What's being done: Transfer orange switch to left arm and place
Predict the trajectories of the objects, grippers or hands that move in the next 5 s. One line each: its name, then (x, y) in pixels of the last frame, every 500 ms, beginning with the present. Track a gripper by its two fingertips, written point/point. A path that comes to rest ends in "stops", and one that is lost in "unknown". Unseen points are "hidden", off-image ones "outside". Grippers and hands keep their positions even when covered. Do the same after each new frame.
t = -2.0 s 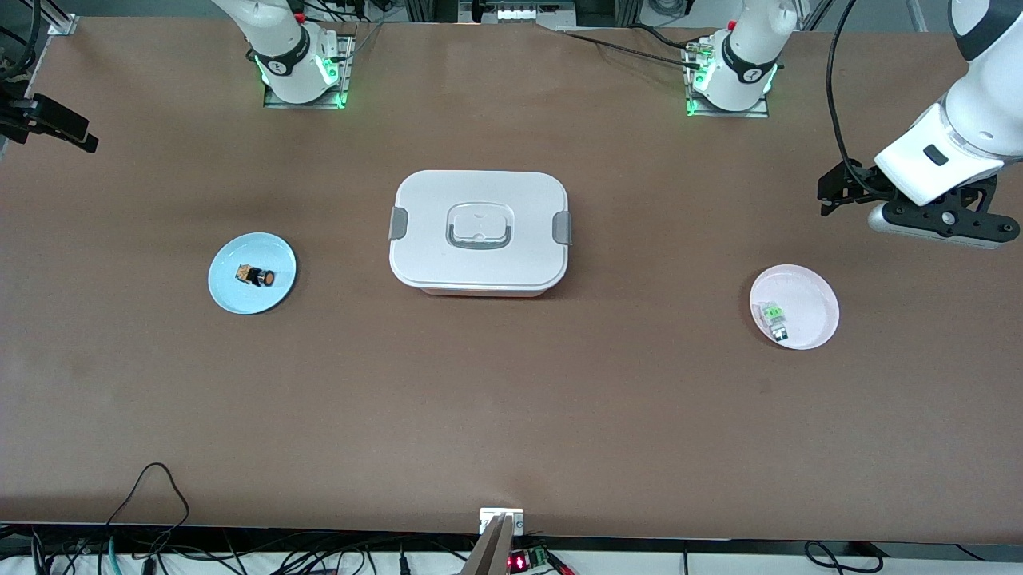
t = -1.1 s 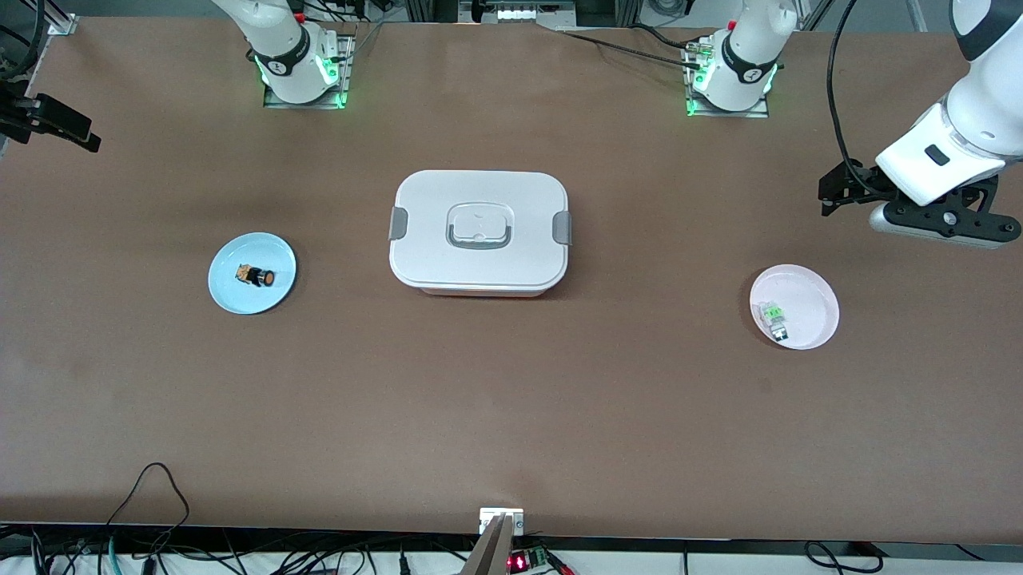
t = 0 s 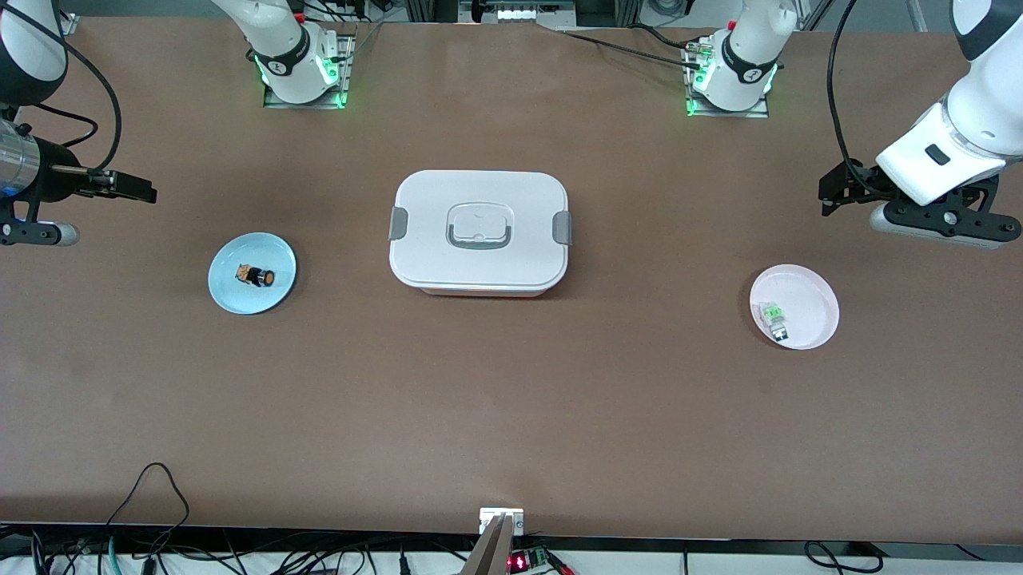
robot's right gripper: (95, 192)/(152, 197) (88, 199)/(146, 204) (81, 203)/(139, 208) (95, 219)/(151, 224) (130, 257)/(181, 262) (168, 275)/(215, 278) (197, 272)/(240, 275) (208, 273)/(251, 275) (223, 277)/(263, 280) (230, 277)/(269, 280) (232, 278)/(272, 281)

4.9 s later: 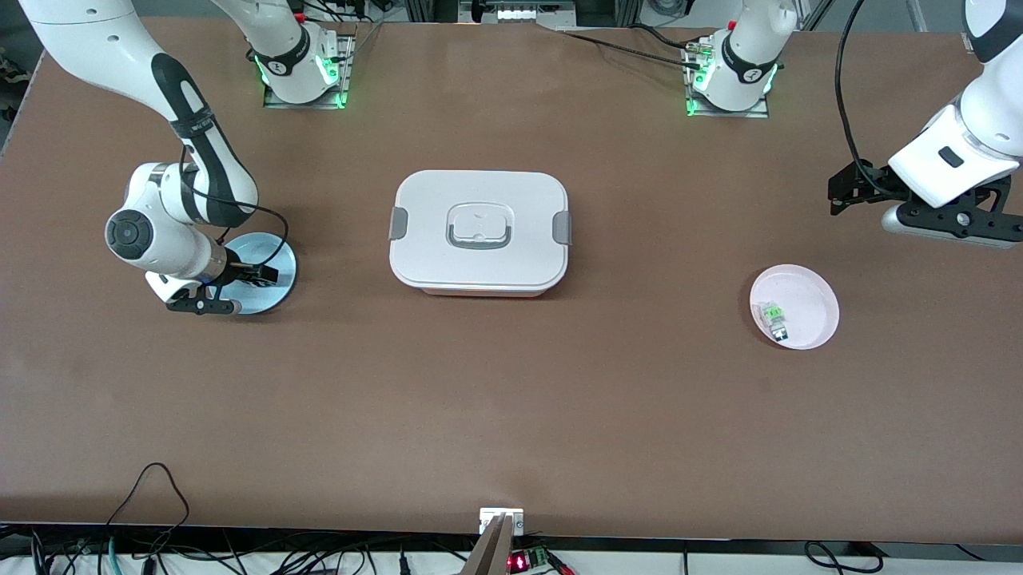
orange and black switch: (256, 276) (256, 276) (254, 276) (251, 276) (231, 278) (217, 284) (209, 290) (233, 298) (261, 303) (297, 299) (334, 288)
robot's left gripper: (835, 209)/(903, 219) (835, 209)/(903, 219) (835, 209)/(903, 219) (835, 209)/(903, 219) (835, 209)/(903, 219) (833, 208)/(901, 218) (830, 197)/(896, 207) (828, 196)/(894, 206) (796, 171)/(854, 185) (759, 159)/(795, 184) (716, 185)/(728, 215)
robot's right gripper: (231, 278)/(271, 280) (235, 278)/(273, 281) (240, 279)/(270, 281) (238, 282)/(268, 283) (210, 284)/(244, 282) (195, 289)/(231, 284) (195, 305)/(230, 288) (225, 317)/(253, 288) (259, 327)/(278, 287) (297, 325)/(312, 281) (337, 313)/(349, 266)

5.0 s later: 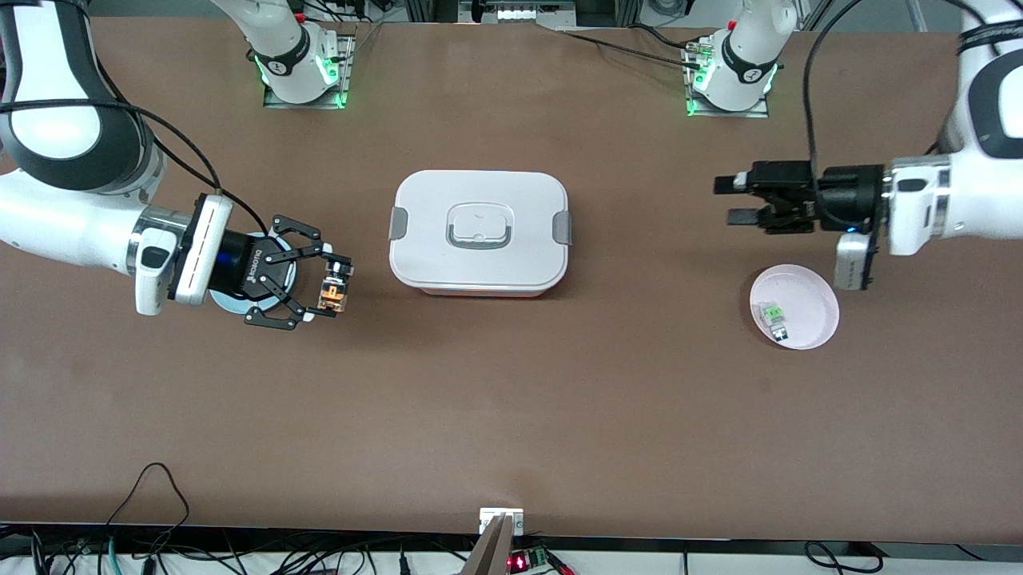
orange and black switch: (334, 287) (380, 273) (425, 259) (468, 256) (502, 251) (514, 249) (524, 248) (526, 249) (524, 248) (544, 257) (583, 271)
robot's left gripper: (715, 185)/(727, 215) (652, 228)/(646, 257) (651, 235)/(645, 264) (619, 246)/(615, 275) (566, 260)/(561, 287) (539, 257)/(535, 279) (523, 257)/(522, 275) (522, 263)/(521, 274) (520, 260)/(519, 272) (533, 269)/(532, 281) (578, 281)/(584, 297)
robot's right gripper: (337, 313)/(349, 266) (384, 301)/(396, 252) (428, 289)/(438, 240) (472, 284)/(482, 237) (505, 278)/(515, 232) (518, 277)/(528, 231) (527, 273)/(536, 228) (527, 275)/(537, 230) (525, 278)/(538, 219) (506, 292)/(523, 231) (443, 331)/(466, 273)

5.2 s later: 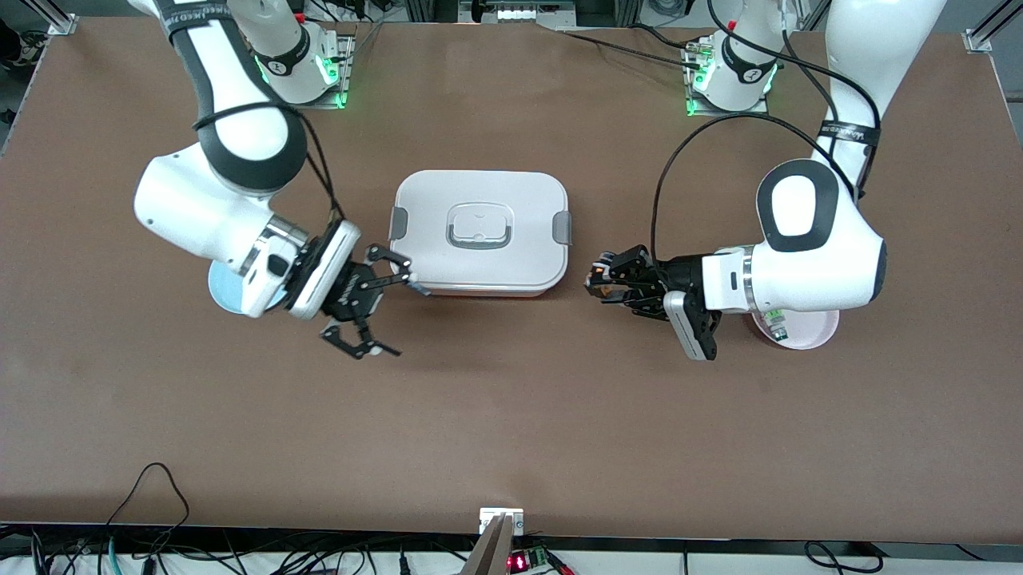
orange and black switch: (601, 276) (680, 288) hidden hidden hidden hidden (806, 308) stops
robot's left gripper: (591, 280)/(601, 296) (661, 284)/(672, 302) (770, 290)/(776, 310) (818, 296)/(822, 315) (804, 302)/(807, 320) (799, 295)/(803, 323) (817, 276)/(825, 320) (843, 241)/(870, 282) (839, 213)/(887, 245) (856, 225)/(922, 237) (848, 210)/(914, 212)
robot's right gripper: (401, 351)/(428, 297) (301, 362)/(340, 326) (236, 309)/(285, 298) (125, 240)/(187, 236) (28, 235)/(91, 244) (44, 230)/(106, 236) (48, 228)/(109, 234) (58, 216)/(118, 222) (35, 197)/(97, 204) (40, 189)/(101, 196) (27, 188)/(90, 195)

